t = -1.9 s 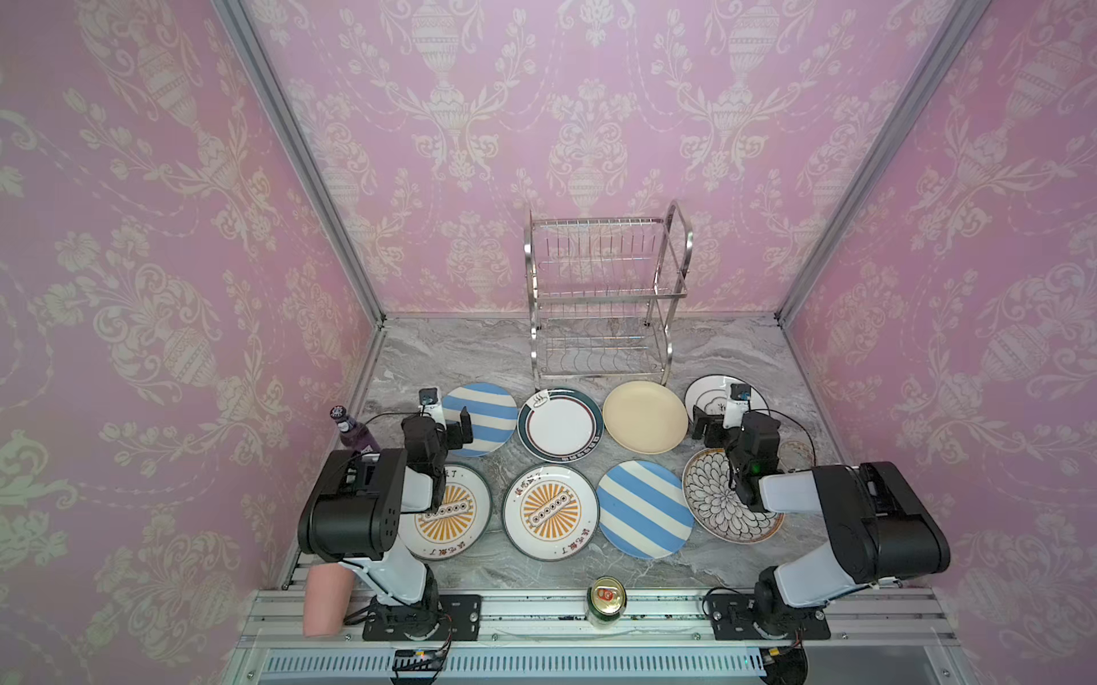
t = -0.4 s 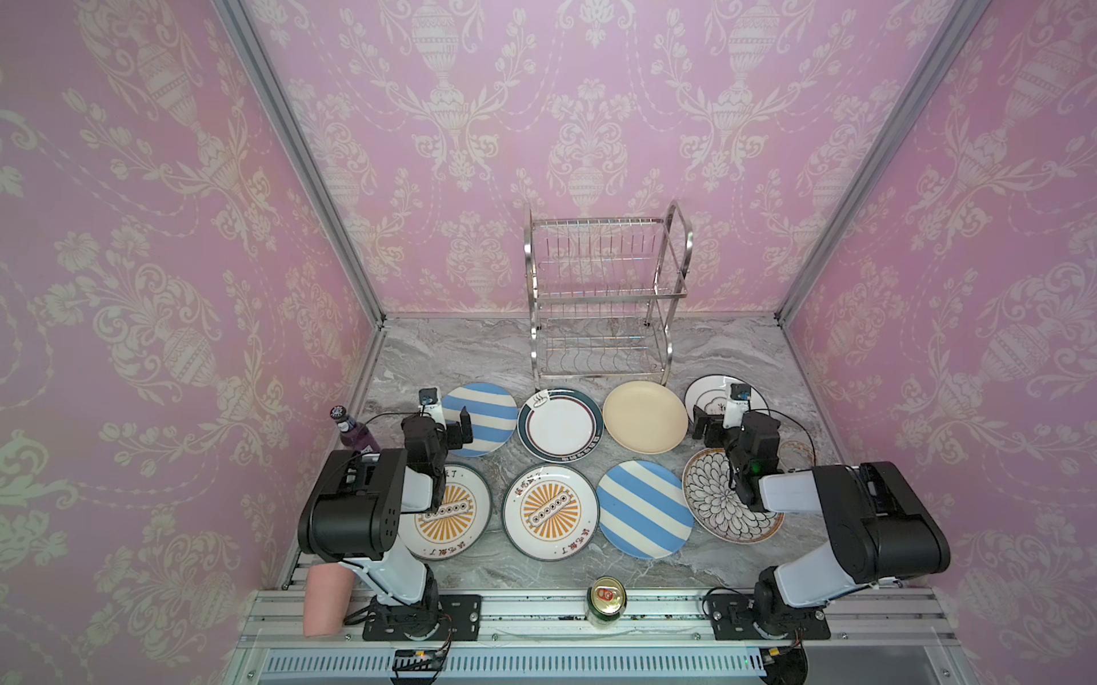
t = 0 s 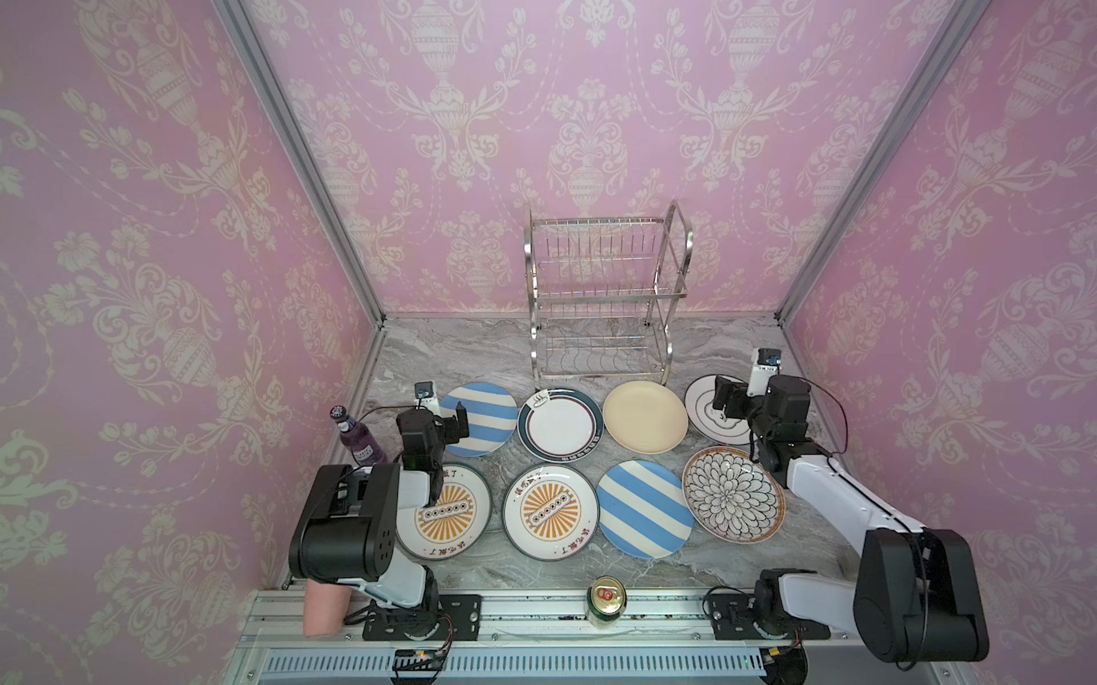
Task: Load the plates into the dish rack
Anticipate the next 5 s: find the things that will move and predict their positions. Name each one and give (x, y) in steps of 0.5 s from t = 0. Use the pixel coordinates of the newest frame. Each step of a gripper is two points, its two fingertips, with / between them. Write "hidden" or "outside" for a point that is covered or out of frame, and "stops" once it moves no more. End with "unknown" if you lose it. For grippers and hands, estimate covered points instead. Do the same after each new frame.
white plate with thin black rim and emblem: (727, 409) (727, 409) (727, 409) (727, 409) (727, 409) (727, 409) (723, 404) (728, 398) (759, 394) (785, 353) (749, 289)
robot's left gripper: (417, 409)/(459, 405) (434, 367)/(475, 363) (444, 372)/(483, 370) (446, 372)/(485, 370) (445, 365)/(484, 363) (448, 365)/(487, 363) (450, 364)/(489, 362) (453, 358)/(490, 357) (456, 348)/(494, 347) (461, 336)/(498, 338) (479, 331)/(510, 336)
robot's right gripper: (718, 379)/(758, 383) (754, 408)/(778, 423) (752, 413)/(771, 428) (754, 416)/(771, 431) (755, 407)/(769, 420) (752, 408)/(764, 419) (753, 412)/(758, 419) (761, 409)/(762, 411) (802, 404)/(804, 405) (831, 358)/(834, 359) (794, 292)/(797, 292)

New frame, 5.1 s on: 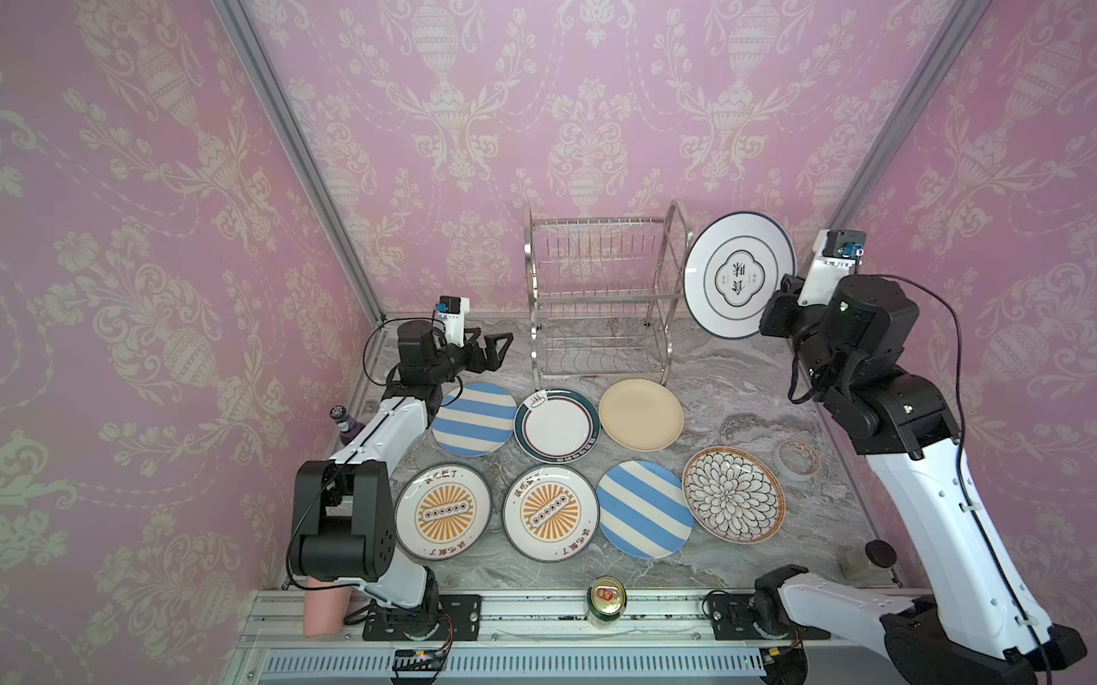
white plate with thin black rim and emblem: (739, 276) (679, 228) (678, 222) (677, 218) (670, 228) stops
robot's left gripper: (480, 331)/(511, 336) (490, 350)/(519, 349) (493, 350)/(522, 349) (493, 361)/(522, 359) stops
robot's right gripper: (786, 277)/(789, 278) (708, 229)/(712, 228) (682, 216)/(685, 216) (693, 217)/(696, 217) (685, 223)/(688, 223) (679, 228)/(682, 228) (681, 225)/(684, 225) stops

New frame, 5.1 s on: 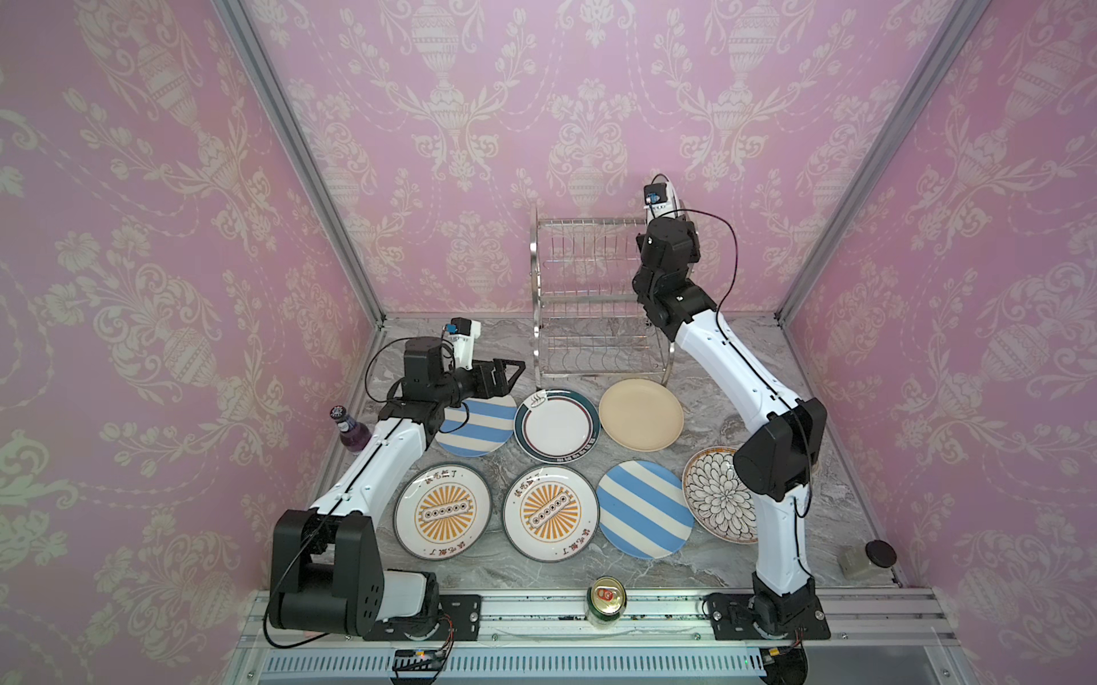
robot's right gripper: (683, 218)/(686, 218) (691, 217)/(693, 217) (700, 202)/(703, 202) (700, 202)/(703, 202) (690, 211)/(693, 211) (691, 213)/(694, 213) (691, 214)/(694, 214) (695, 208)/(698, 208) stops

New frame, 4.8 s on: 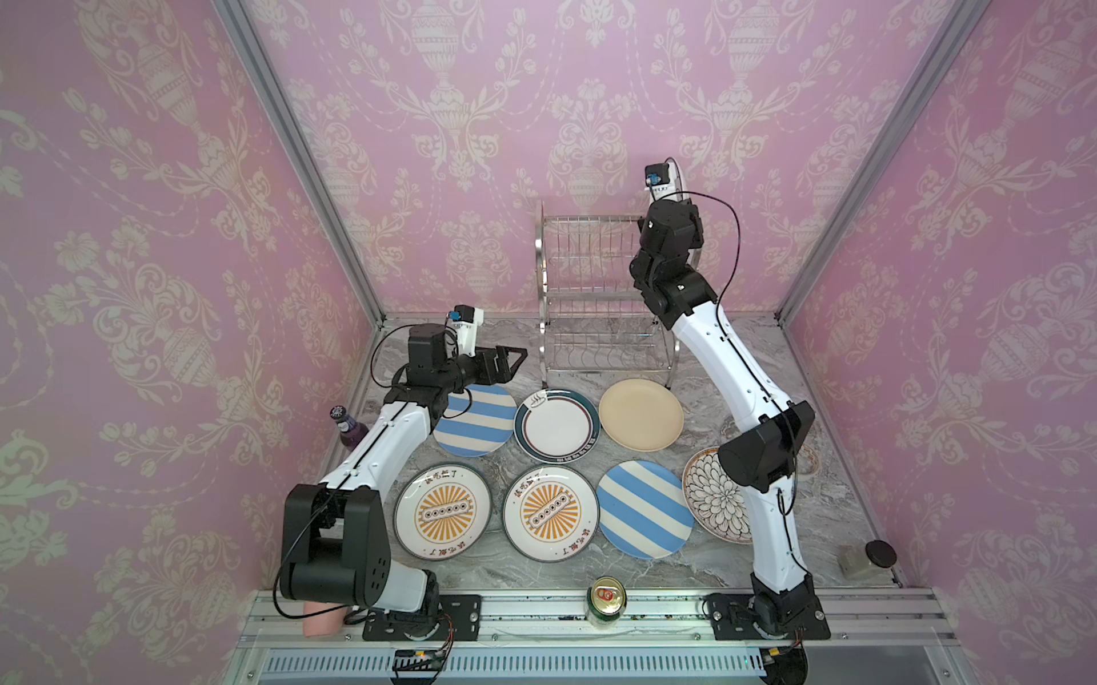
white plate with thin black rim and emblem: (674, 212) (675, 219) (675, 224) (677, 232) stops
robot's right gripper: (688, 201)/(691, 201) (691, 208)/(694, 208) (688, 213)/(690, 213) (689, 214)/(700, 212) (693, 204)/(721, 201) (700, 221)/(746, 217) (709, 354)/(758, 353) (683, 450)/(726, 452) (680, 446)/(712, 455) (678, 428)/(701, 437) (672, 422)/(691, 429)

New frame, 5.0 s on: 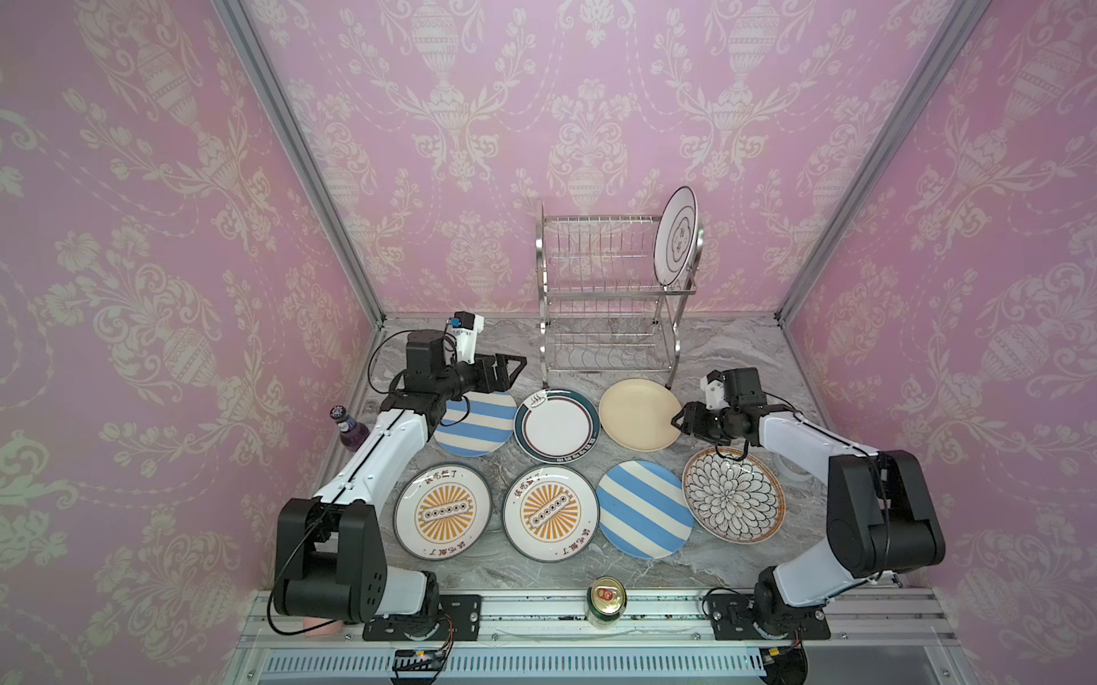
plain beige plate: (641, 414) (641, 414) (641, 414) (641, 414) (647, 412) (670, 403) (688, 393) (639, 316) (644, 235) (654, 215) (662, 209)
robot's right gripper: (672, 422)/(691, 429) (673, 423)/(687, 429) (672, 420)/(683, 425) (673, 421)/(680, 424) (683, 422)/(685, 422) (706, 412)/(707, 413) (740, 386)/(742, 386) (690, 307)/(692, 306) (686, 226)/(689, 225) (690, 201)/(693, 200) (695, 199)/(697, 198)

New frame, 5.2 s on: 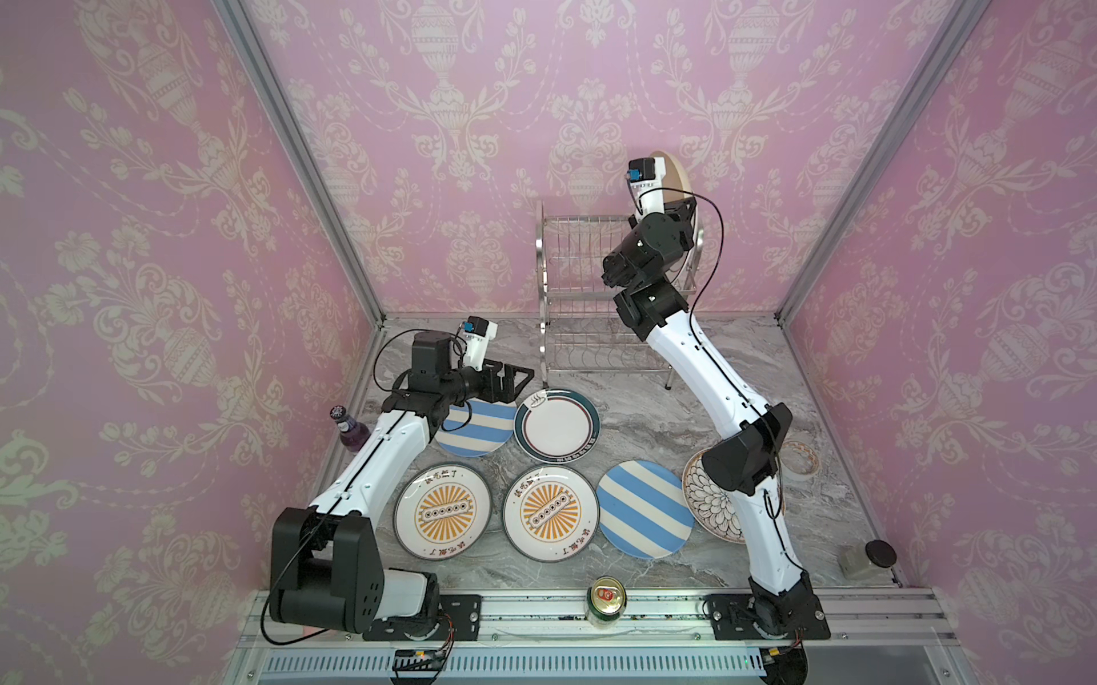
plain beige plate: (665, 207) (662, 213) (662, 216) (663, 217) (659, 220) (658, 221) (656, 223) (649, 235) stops
robot's right gripper: (693, 200)/(695, 200) (686, 210)/(687, 210) (688, 212)/(690, 212) (686, 208)/(687, 208) (684, 211)/(686, 211) (681, 216)/(683, 215) (669, 220)/(680, 218) (654, 218)/(685, 211) (663, 216)/(715, 207) (710, 297)/(768, 293) (696, 387)/(742, 390)

